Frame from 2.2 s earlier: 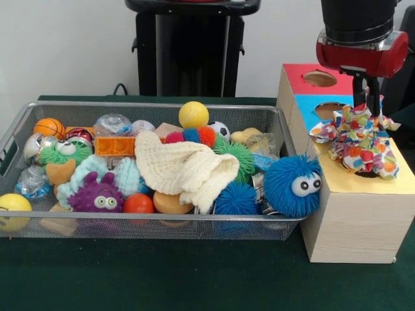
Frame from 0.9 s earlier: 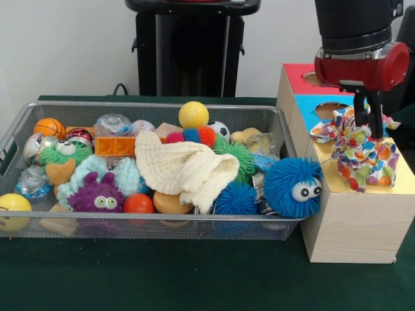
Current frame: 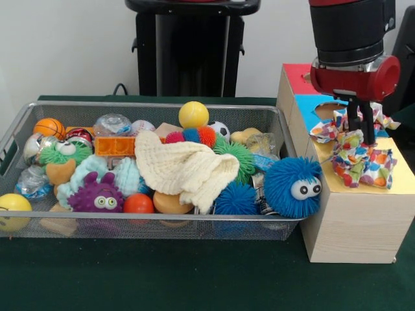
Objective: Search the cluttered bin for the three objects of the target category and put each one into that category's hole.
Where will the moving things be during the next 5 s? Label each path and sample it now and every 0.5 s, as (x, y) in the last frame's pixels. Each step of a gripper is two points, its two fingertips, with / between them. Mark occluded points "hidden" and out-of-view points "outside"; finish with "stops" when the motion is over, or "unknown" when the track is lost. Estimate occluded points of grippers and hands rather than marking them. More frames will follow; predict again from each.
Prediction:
crumpled polka-dot paper: (353, 123) (353, 123) (350, 122) (343, 121) (340, 122) stops
gripper: (356, 141)/(356, 141) (360, 144)/(360, 144) (358, 147)/(358, 147) (353, 152)/(353, 152) (352, 153)/(352, 153) (352, 154)/(352, 154) (350, 169)/(350, 169) (348, 191)/(348, 191) (349, 190)/(349, 190) (348, 189)/(348, 189) (355, 187)/(351, 187)

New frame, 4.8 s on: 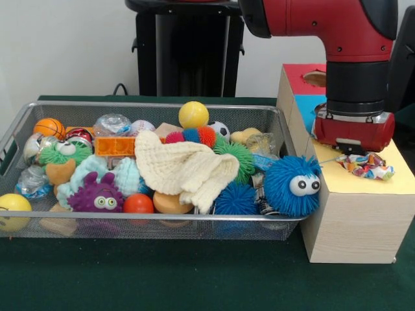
crumpled polka-dot paper: (341, 126) (339, 124) (339, 121) (339, 120) (339, 119) stops
gripper: (348, 188)/(348, 188) (365, 185)/(345, 182) (366, 178)/(345, 174) (366, 169)/(345, 165) (367, 164)/(346, 161) (369, 164)/(346, 160) (371, 163)/(345, 159) (373, 157)/(346, 153) (349, 139)/(323, 133) (339, 130)/(312, 124) (333, 126)/(307, 120)

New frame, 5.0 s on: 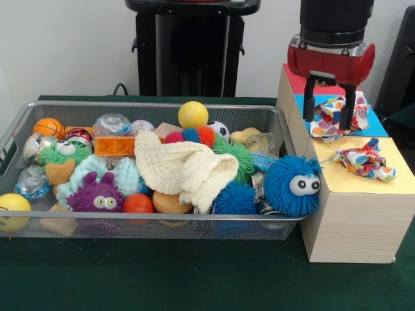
gripper: (335, 127)/(308, 121) (325, 121)/(300, 115) (330, 106)/(306, 100) (343, 89)/(320, 84) (341, 89)/(319, 84) (331, 116)/(308, 110) (322, 131)/(301, 126) (307, 127)/(307, 127) (308, 126)/(308, 126) (312, 125)/(312, 125) (312, 123)/(312, 123)

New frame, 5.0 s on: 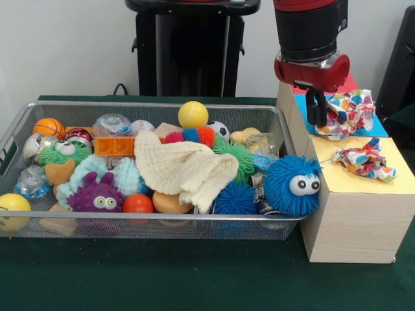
crumpled polka-dot paper: (344, 115) (343, 115) (345, 113) (349, 103) (352, 104) (364, 113) stops
gripper: (312, 123)/(312, 123) (328, 123)/(306, 118) (336, 117)/(313, 112) (342, 90)/(318, 85) (340, 86)/(316, 82) (342, 85)/(317, 81) (345, 70)/(320, 66) (349, 65)/(323, 62) (363, 72)/(337, 70) (369, 80)/(342, 78) (374, 91)/(347, 88)

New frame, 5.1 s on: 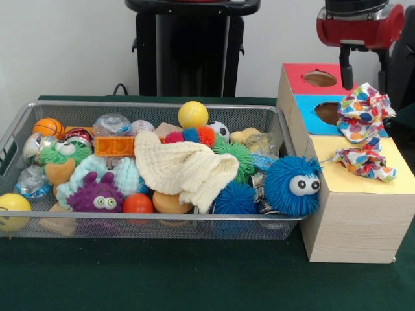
crumpled polka-dot paper: (364, 113) (364, 113) (364, 113) (364, 113) (364, 113) (367, 113) (366, 111) (362, 108) (359, 108) (352, 100) (340, 84)
gripper: (375, 90)/(348, 87) (368, 102)/(342, 98) (365, 102)/(340, 98) (365, 99)/(342, 95) (371, 103)/(348, 99) (374, 107)/(351, 103) (381, 107)/(358, 103) (373, 116)/(350, 111) (361, 121)/(344, 118) (346, 121)/(346, 121) (333, 107)/(333, 107)

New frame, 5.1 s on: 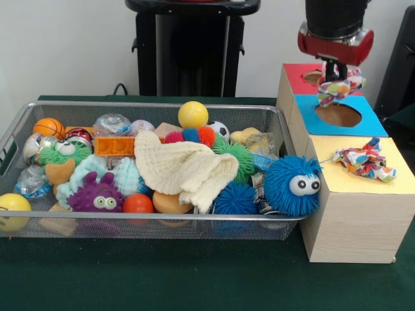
crumpled polka-dot paper: (338, 82) (337, 66) (337, 56) (335, 66) (338, 77) (352, 89) (361, 97) (362, 106) (364, 114) (380, 123) (392, 132)
gripper: (330, 88)/(330, 88) (328, 64)/(328, 64) (327, 66)/(327, 66) (324, 75)/(324, 75) (328, 87)/(328, 87) (345, 98)/(345, 98) (350, 105)/(350, 105) (345, 115)/(345, 115) (353, 122)/(353, 122) (377, 130)/(377, 130) (380, 142)/(380, 142)

